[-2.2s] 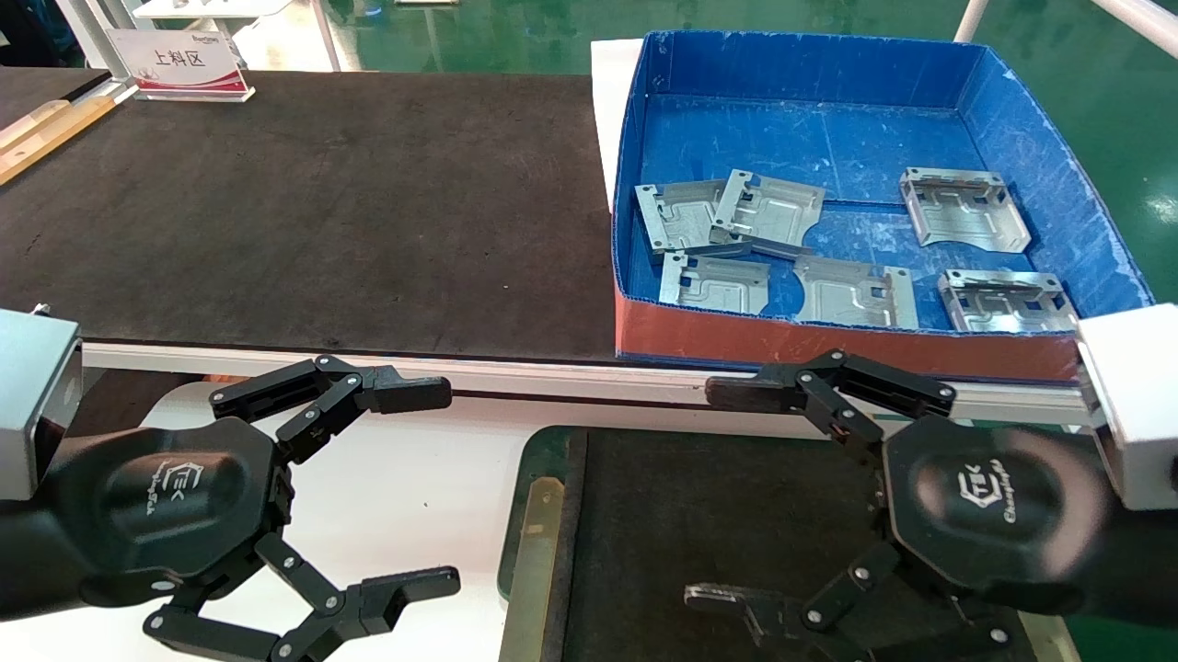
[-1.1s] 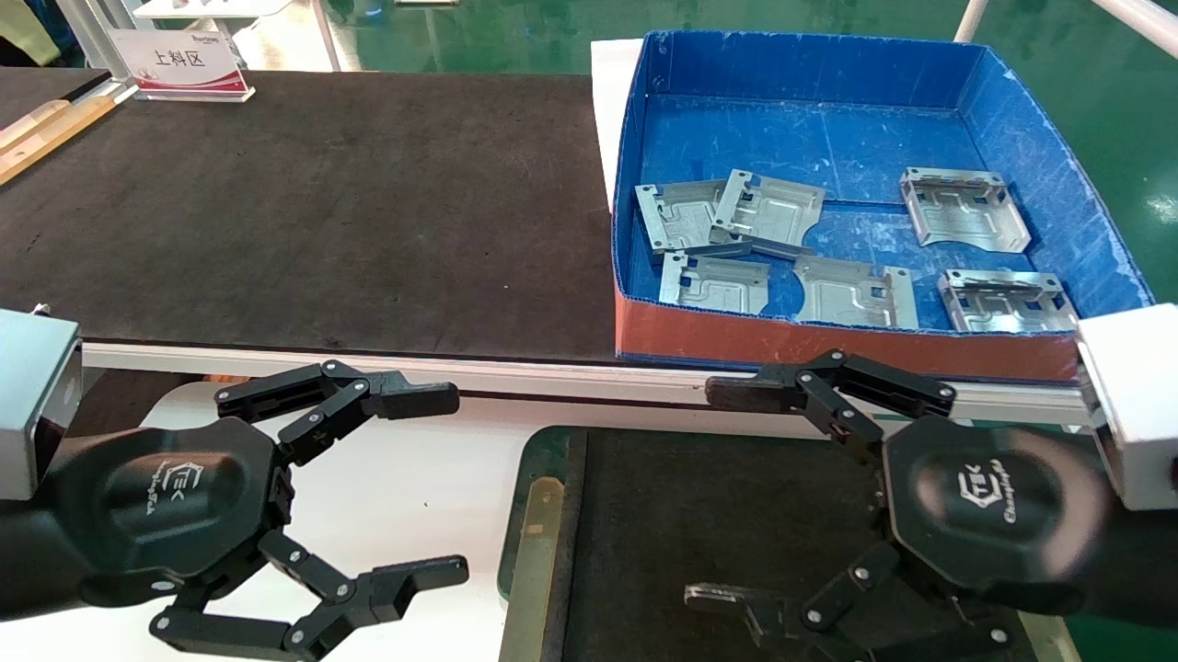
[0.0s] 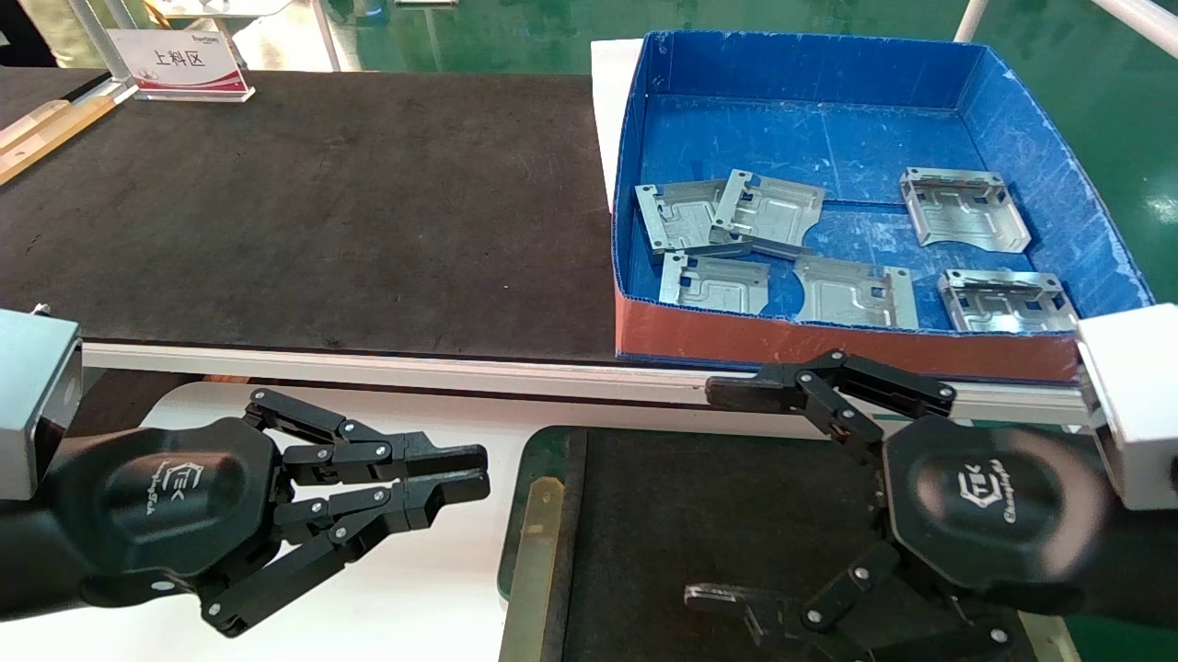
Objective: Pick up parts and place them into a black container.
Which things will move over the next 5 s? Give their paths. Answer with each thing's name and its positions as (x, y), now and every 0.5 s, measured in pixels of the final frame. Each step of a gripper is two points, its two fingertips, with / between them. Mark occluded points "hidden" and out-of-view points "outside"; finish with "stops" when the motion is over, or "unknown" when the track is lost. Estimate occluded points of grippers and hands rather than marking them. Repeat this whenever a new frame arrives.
left gripper: (486, 458)/(490, 485) (486, 461)/(488, 481) (486, 449)/(490, 495) (473, 416)/(482, 539) (455, 395)/(464, 572) stops
right gripper: (707, 392)/(685, 596) (707, 392)/(685, 596) (707, 392)/(685, 596) (744, 272)/(699, 421) (874, 97)/(801, 169) (962, 125)/(878, 155) (950, 197)/(891, 189) (930, 232)/(878, 212) (925, 238)/(877, 218) (924, 234)/(893, 216) (923, 223)/(911, 214)

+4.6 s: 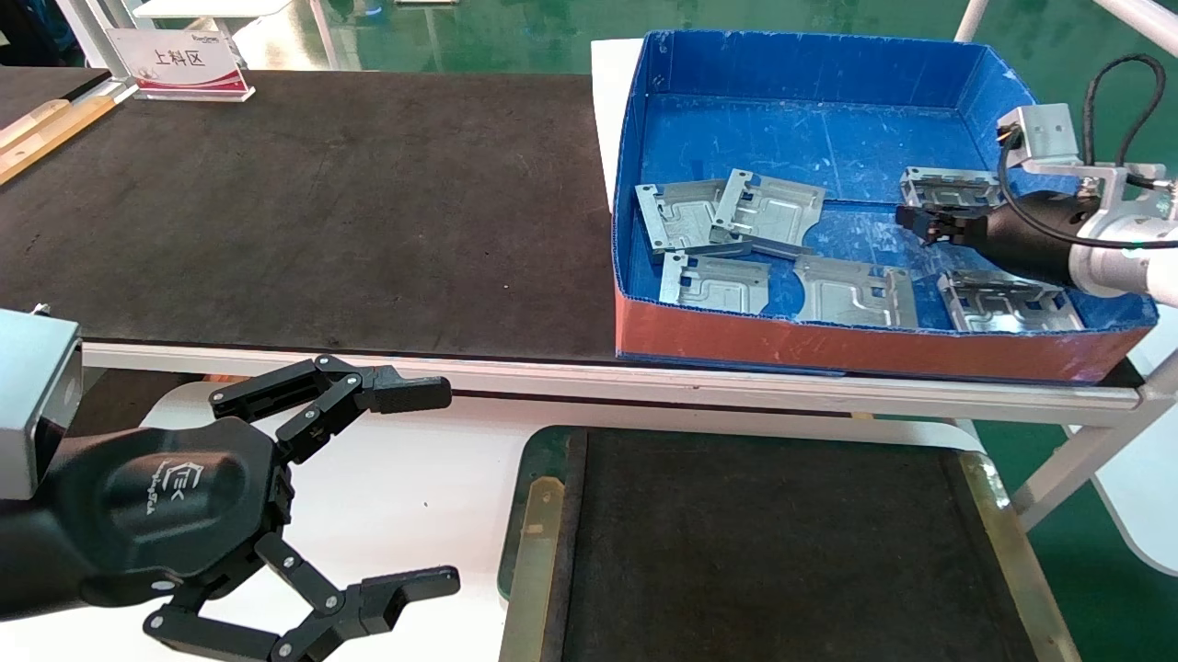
silver metal bracket plate: (964, 208) (961, 202) (976, 143) (860, 125) (751, 158) (671, 307) (661, 538) (674, 619) (667, 589) (654, 542) (639, 502)
right gripper: (924, 234)/(896, 215) (922, 221)/(915, 213) (948, 149)/(941, 147) (854, 129)/(847, 132) (762, 156)/(757, 164) (690, 326)/(688, 338) (667, 566)/(665, 578) (691, 646)/(689, 655) (680, 617)/(678, 626) (657, 573)/(655, 581) (633, 537)/(633, 544)

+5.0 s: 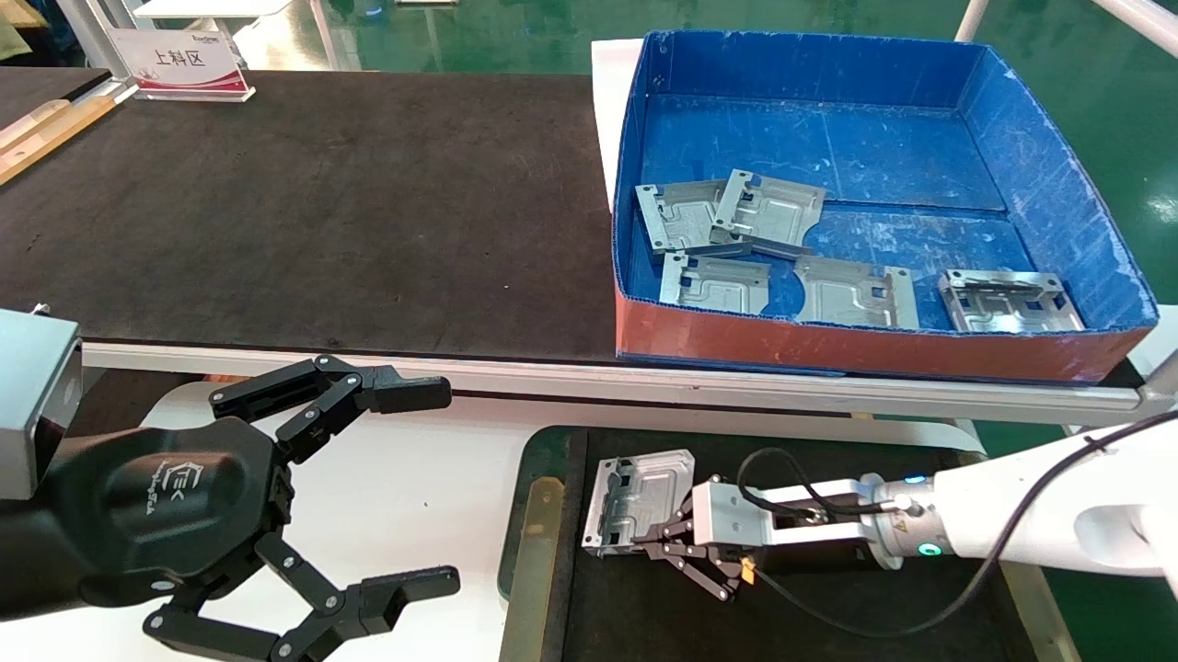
right gripper: (633, 537)/(633, 544) (635, 539)/(635, 546) (637, 541)/(637, 548) (639, 538)/(639, 551) (639, 518)/(639, 555) (663, 424)/(664, 512) (718, 286)/(703, 430) (744, 227)/(719, 391) (732, 250)/(708, 420) (719, 295)/(696, 473) (712, 339)/(691, 528)

